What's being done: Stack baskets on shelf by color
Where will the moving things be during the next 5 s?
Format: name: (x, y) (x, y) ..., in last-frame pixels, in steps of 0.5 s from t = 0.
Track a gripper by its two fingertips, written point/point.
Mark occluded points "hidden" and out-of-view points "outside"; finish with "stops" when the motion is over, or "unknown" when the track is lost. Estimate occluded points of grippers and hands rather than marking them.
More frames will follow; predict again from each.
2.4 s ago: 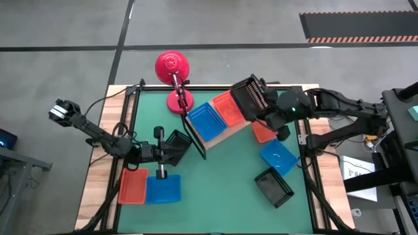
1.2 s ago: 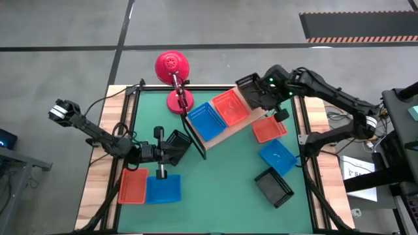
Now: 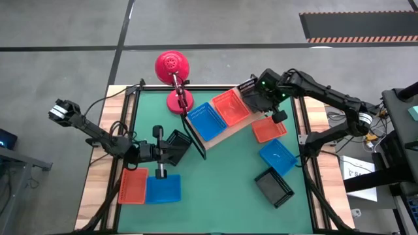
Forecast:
robot's left gripper: (183, 149)/(183, 150) (182, 148)/(183, 150) (183, 149)/(183, 150) (195, 159)/(195, 160) (195, 177)/(195, 178) (180, 202)/(181, 203) (174, 208)/(174, 209) (179, 189)/(180, 190) (170, 159)/(171, 160) stops
robot's right gripper: (260, 107)/(260, 107) (262, 108)/(260, 104) (265, 108)/(264, 103) (257, 128)/(256, 126) (261, 155)/(261, 155) (250, 163)/(250, 163) (237, 173)/(237, 173) (217, 185)/(214, 182) (205, 196)/(198, 190) (190, 200)/(183, 196) (183, 197)/(177, 193)

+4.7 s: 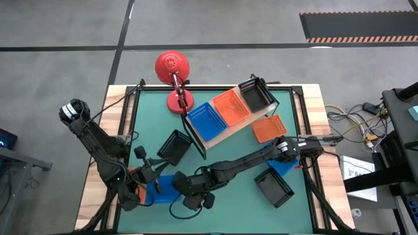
blue plastic basket: (163, 189) (163, 189) (163, 189) (166, 187) (171, 184) (181, 183) (196, 162) (200, 146) (202, 134) (205, 121) (206, 119)
robot's right gripper: (186, 199)/(180, 194) (181, 195)/(175, 191) (182, 191)/(176, 187) (184, 191)/(181, 189) (184, 192)/(184, 192) (195, 196)/(195, 196) (208, 181)/(208, 181) (213, 148)/(213, 148) (213, 133)/(213, 133) stops

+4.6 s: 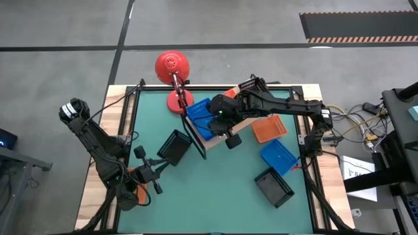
robot's right gripper: (212, 131)/(211, 131) (214, 133)/(213, 131) (210, 128)/(208, 125) (211, 132)/(211, 132) (213, 133)/(213, 133) (221, 148)/(221, 148) (240, 173)/(240, 173) (260, 168)/(260, 168) (274, 181)/(273, 177) (285, 207)/(282, 199) (284, 211)/(281, 203)

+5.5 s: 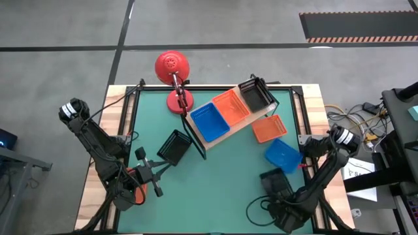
black plastic basket: (277, 187) (265, 193) (256, 159) (246, 118) (247, 97) (253, 91) (255, 91) (256, 93) (257, 96) stops
robot's right gripper: (282, 208)/(282, 208) (273, 214)/(273, 214) (261, 180)/(261, 180) (248, 137)/(248, 137) (250, 110)/(250, 110) (257, 103)/(257, 103) (259, 103)/(259, 103) (260, 105)/(260, 105) (262, 108)/(261, 107) (268, 109)/(266, 105) (259, 103)/(258, 101)

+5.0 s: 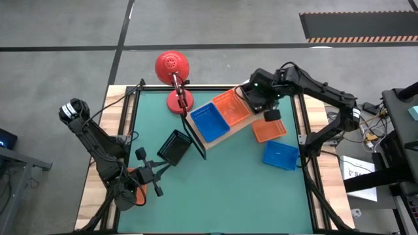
robot's right gripper: (259, 103)/(258, 101) (256, 107)/(256, 107) (263, 108)/(263, 108) (270, 100)/(270, 100) (258, 101)/(258, 101) (260, 110)/(260, 110) (259, 108)/(259, 108) (251, 135)/(251, 135) (247, 160)/(247, 160) (244, 162)/(244, 162) (263, 142)/(263, 142)

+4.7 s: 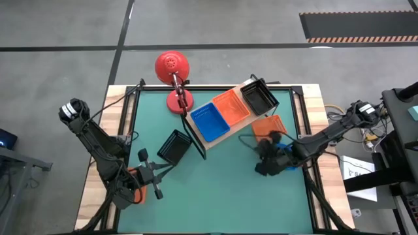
orange plastic basket: (269, 129) (269, 129) (269, 129) (269, 129) (268, 131) (261, 141) (254, 150) (248, 170) (243, 155) (233, 120) (228, 104)
robot's right gripper: (253, 150)/(253, 150) (260, 142)/(262, 141) (256, 139)/(261, 135) (254, 141)/(260, 137) (255, 141)/(257, 139) (254, 143)/(254, 143) (254, 163)/(254, 163) (264, 193)/(264, 193) (259, 165)/(259, 165) (245, 129)/(245, 129) (240, 116)/(240, 116)

